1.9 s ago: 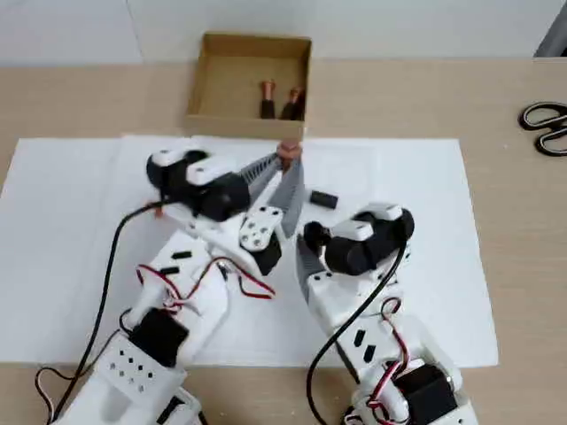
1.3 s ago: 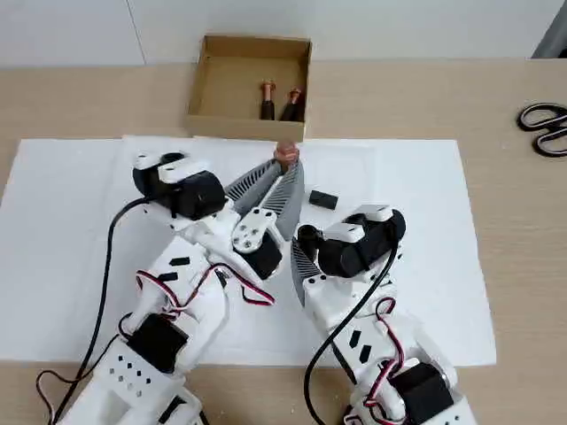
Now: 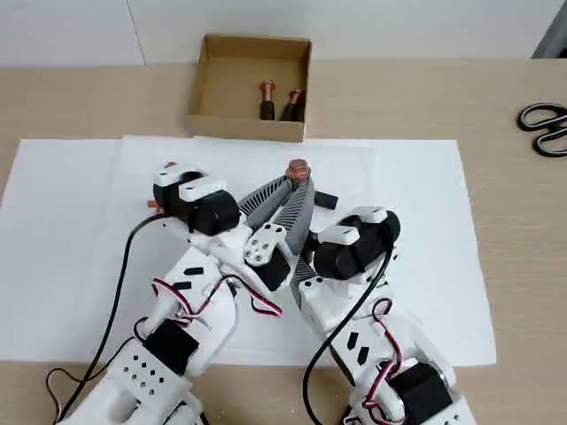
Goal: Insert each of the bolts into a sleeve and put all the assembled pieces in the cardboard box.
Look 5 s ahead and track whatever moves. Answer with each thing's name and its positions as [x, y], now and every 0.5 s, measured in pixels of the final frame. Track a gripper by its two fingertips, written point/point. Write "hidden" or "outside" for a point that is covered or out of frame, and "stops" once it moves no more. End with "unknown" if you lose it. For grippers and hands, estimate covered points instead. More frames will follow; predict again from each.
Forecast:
copper bolt: [297, 181] [299, 192] [302, 203] [300, 214] [300, 226] [303, 237] [302, 238] [351, 236] hidden hidden hidden
black sleeve: [309, 243] hidden hidden hidden hidden [304, 243] [304, 244] [352, 242] hidden hidden hidden
left gripper: [289, 177]/[309, 179] [291, 188]/[311, 191] [294, 200]/[313, 203] [291, 214]/[311, 215] [288, 223]/[311, 229] [285, 229]/[315, 243] [257, 225]/[309, 243] [128, 232]/[197, 211] [125, 240]/[192, 217] [122, 248]/[188, 224] [122, 251]/[187, 227]
right gripper: [297, 244]/[321, 239] [296, 244]/[320, 239] [296, 244]/[319, 238] [294, 245]/[317, 239] [294, 245]/[317, 240] [295, 245]/[318, 240] [294, 245]/[317, 240] [339, 242]/[363, 238] [313, 167]/[333, 164] [286, 93]/[303, 89] [287, 66]/[306, 63]

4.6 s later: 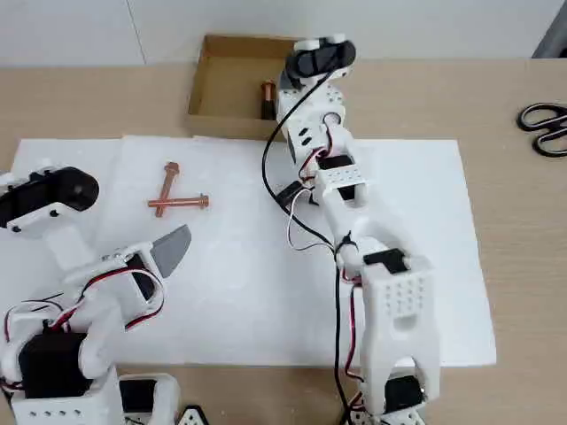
black sleeve: [323, 200] [323, 200] [323, 200] [323, 200] [323, 200] [323, 200] [323, 200] hidden hidden [342, 195] [353, 199]
left gripper: [121, 250]/[187, 225] [122, 251]/[187, 227] [122, 253]/[188, 229] [122, 254]/[188, 231] [123, 255]/[189, 232] [123, 256]/[190, 233] [124, 257]/[190, 234] [124, 257]/[190, 235] [124, 257]/[190, 234] [126, 250]/[191, 229] [138, 220]/[193, 208]
right gripper: [281, 78]/[297, 74] [288, 62]/[308, 60] [296, 47]/[319, 45] [306, 71]/[326, 64] [317, 120]/[330, 105] [329, 170]/[335, 147] [322, 197]/[327, 173] [317, 206]/[322, 186] [319, 203]/[322, 189] [337, 201]/[342, 187] [348, 204]/[353, 190]

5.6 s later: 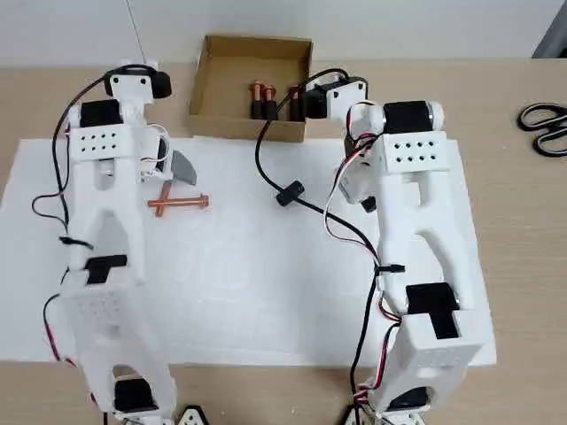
copper bolt: [166, 189] [166, 189] [166, 189] [168, 182] [174, 141] [178, 140] [216, 142] [253, 144] [286, 148] [297, 164] [308, 179]
black sleeve: [366, 203] [366, 203] [366, 203] [366, 203] [366, 203] hidden hidden hidden [348, 225] [342, 225] [336, 225]
left gripper: [152, 183]/[195, 183] [155, 183]/[187, 184] [159, 182]/[180, 184] [162, 174]/[176, 177] [166, 132]/[182, 135] [163, 134]/[188, 139] [202, 135]/[227, 140] [242, 137]/[266, 141] [275, 141]/[299, 145] [285, 157]/[309, 163] [295, 173]/[320, 181]
right gripper: [361, 208]/[366, 194] [361, 208]/[366, 194] [361, 208]/[366, 194] [361, 208]/[366, 194] [361, 208]/[366, 194] [359, 182]/[377, 171] [351, 197]/[371, 188] [342, 211]/[365, 205] [335, 222]/[359, 219] [328, 222]/[354, 219] [322, 222]/[348, 219]

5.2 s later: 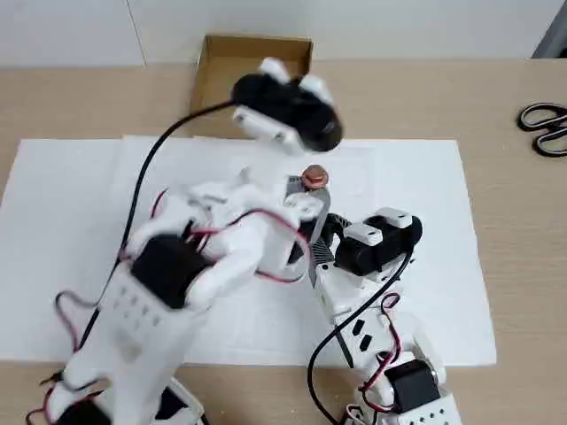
copper bolt: [313, 185] [319, 160] [328, 163] hidden hidden hidden hidden hidden [366, 166] [333, 96] hidden
black sleeve: [334, 225] [331, 225] [331, 225] hidden hidden hidden hidden hidden [366, 175] [333, 104] hidden
left gripper: [299, 179]/[324, 188] [310, 157]/[335, 165] [319, 162]/[344, 170] [321, 177]/[345, 184] [319, 195]/[342, 202] [317, 212]/[338, 219] [310, 206]/[347, 218] [246, 198]/[304, 204] [145, 196]/[220, 188] [111, 207]/[190, 194] [112, 216]/[189, 201]
right gripper: [320, 222]/[346, 220] [319, 222]/[345, 220] [319, 222]/[345, 220] [318, 223]/[343, 220] [316, 225]/[341, 222] [312, 228]/[337, 225] [314, 227]/[339, 224] [327, 208]/[352, 205] [344, 178]/[370, 176] [321, 98]/[344, 96] [291, 63]/[311, 60]

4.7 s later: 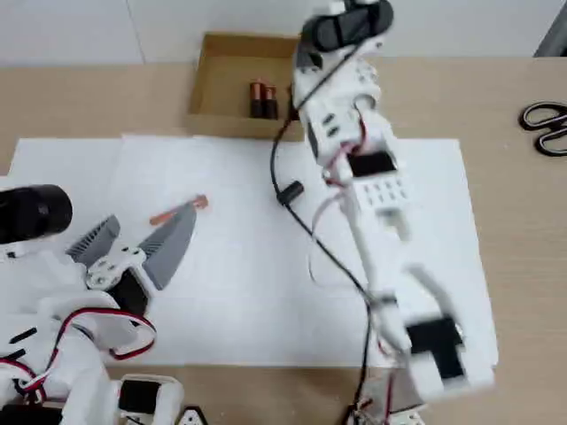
copper bolt: [312, 49] hidden hidden hidden [280, 100] [280, 100] [280, 100] [280, 100] [280, 100] hidden [280, 100]
black sleeve: [312, 56] hidden hidden hidden [280, 106] [280, 106] [280, 106] [280, 106] [280, 106] hidden [280, 106]
left gripper: [114, 215]/[192, 202] [111, 216]/[187, 201] [108, 218]/[182, 200] [108, 218]/[182, 200] [100, 225]/[178, 208] [106, 248]/[180, 237] [108, 249]/[181, 238] [110, 249]/[183, 237] [126, 243]/[196, 234] [134, 241]/[203, 233] [135, 241]/[204, 233]
right gripper: [300, 53]/[322, 50] [285, 70]/[304, 66] [270, 87]/[286, 83] [271, 58]/[296, 55] [279, 78]/[313, 71] [280, 81]/[315, 78] [278, 132]/[309, 128] [279, 148]/[309, 145] [285, 160]/[313, 160] [273, 169]/[302, 170] [269, 172]/[298, 178]

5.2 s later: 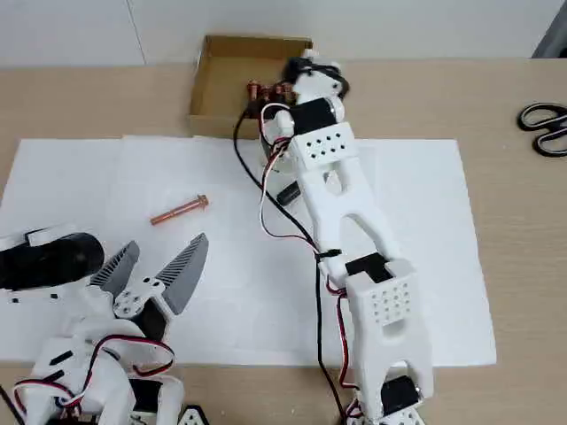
black sleeve: [290, 193] [289, 193] [288, 193] [302, 194] [313, 172] [314, 148] hidden hidden hidden hidden hidden
left gripper: [135, 241]/[204, 233] [135, 241]/[204, 233] [135, 241]/[204, 233] [135, 241]/[204, 233] [136, 237]/[206, 228] [135, 230]/[202, 223] [136, 220]/[191, 226] [153, 203]/[193, 221] [163, 196]/[192, 216] [169, 195]/[189, 209] [174, 194]/[186, 204]
right gripper: [272, 171]/[300, 182] [276, 178]/[299, 190] [281, 184]/[299, 198] [294, 186]/[311, 195] [304, 164]/[321, 171] [319, 145]/[337, 149] [342, 154]/[360, 153] [343, 160]/[361, 156] stops

